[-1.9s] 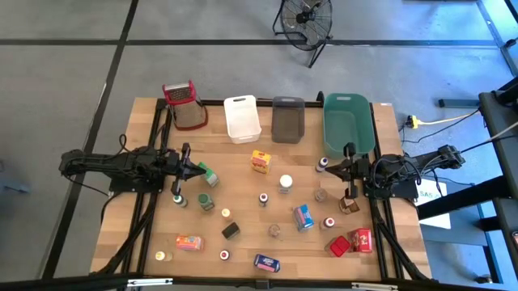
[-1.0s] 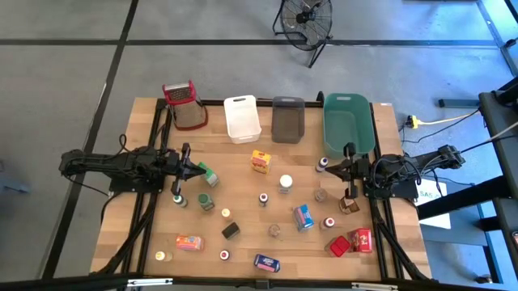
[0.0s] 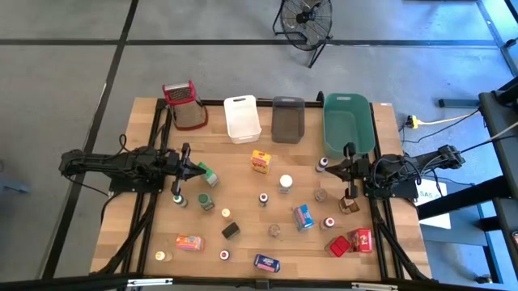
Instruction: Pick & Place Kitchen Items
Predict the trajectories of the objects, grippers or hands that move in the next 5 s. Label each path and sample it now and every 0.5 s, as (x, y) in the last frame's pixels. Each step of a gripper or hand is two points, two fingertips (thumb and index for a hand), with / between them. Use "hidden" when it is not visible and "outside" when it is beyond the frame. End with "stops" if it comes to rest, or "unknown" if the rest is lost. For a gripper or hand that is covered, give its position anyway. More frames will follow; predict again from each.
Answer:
robot's left gripper: (207, 172)/(206, 173) (207, 172)/(207, 172) (207, 171)/(207, 172) (207, 170)/(206, 173) (207, 163)/(205, 174) (206, 159)/(204, 170) (204, 156)/(202, 168) (204, 160)/(200, 173) (204, 155)/(200, 175) (205, 156)/(201, 175) (204, 150)/(201, 170)
robot's right gripper: (325, 170)/(325, 169) (326, 169)/(326, 169) (328, 172)/(327, 164) (329, 173)/(328, 163) (330, 165)/(330, 155) (330, 168)/(330, 158) (330, 168)/(330, 158) (330, 171)/(329, 162) (329, 173)/(329, 156) stops

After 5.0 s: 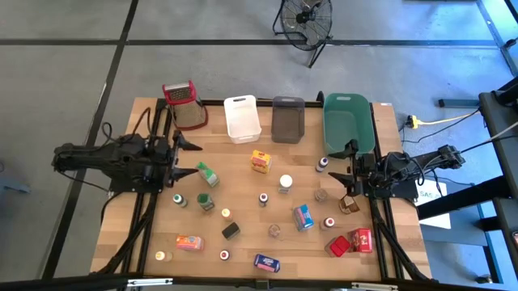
robot's left gripper: (204, 150)/(201, 170) (220, 165)/(215, 185) (224, 185)/(217, 205) (217, 196)/(213, 216) (206, 192)/(210, 208) (201, 192)/(209, 206) (196, 190)/(206, 203) (198, 193)/(208, 206) (201, 189)/(210, 203) (200, 192)/(210, 206) (199, 194)/(208, 208)

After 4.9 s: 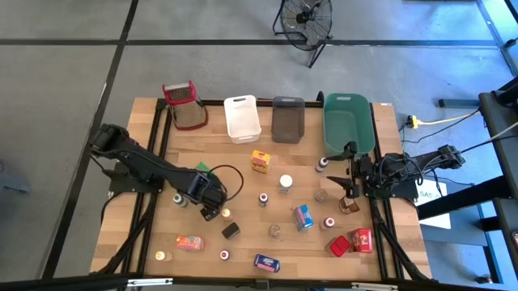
green-lidded spice jar: hidden hidden hidden hidden (213, 212) (214, 201) (218, 174) (233, 127) (240, 111) (238, 108) (236, 109)
robot's left gripper: (199, 194)/(209, 208) (203, 196)/(211, 210) (203, 196)/(212, 209) (204, 200)/(209, 208) (204, 198)/(209, 208) (205, 186)/(209, 197) (215, 155)/(219, 166) (233, 117)/(237, 126) (235, 103)/(240, 111) stops

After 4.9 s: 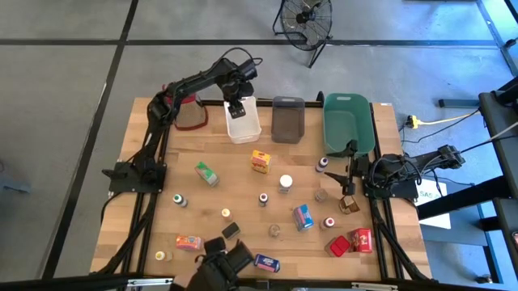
human hand: (208, 273)/(201, 259) outside outside outside outside outside outside outside outside outside (203, 263)/(195, 250)

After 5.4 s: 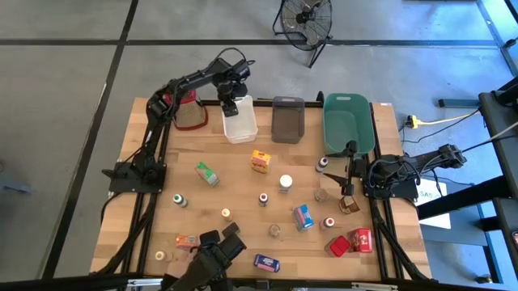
robot's left gripper: (226, 103)/(229, 111) (225, 103)/(227, 112) (225, 104)/(227, 112) (225, 104)/(227, 112) (224, 104)/(227, 113) (224, 103)/(227, 114) (225, 102)/(228, 113) (222, 98)/(226, 108) (224, 94)/(229, 106) (214, 99)/(219, 113) (209, 123)/(213, 138)
robot's right gripper: (323, 174)/(325, 156) (323, 173)/(325, 156) (323, 173)/(325, 156) (323, 173)/(325, 156) (323, 174)/(325, 156) (323, 174)/(325, 156) (323, 173)/(326, 156) (325, 173)/(327, 155) (335, 193)/(332, 174) (329, 189)/(324, 170) (323, 188)/(322, 172)

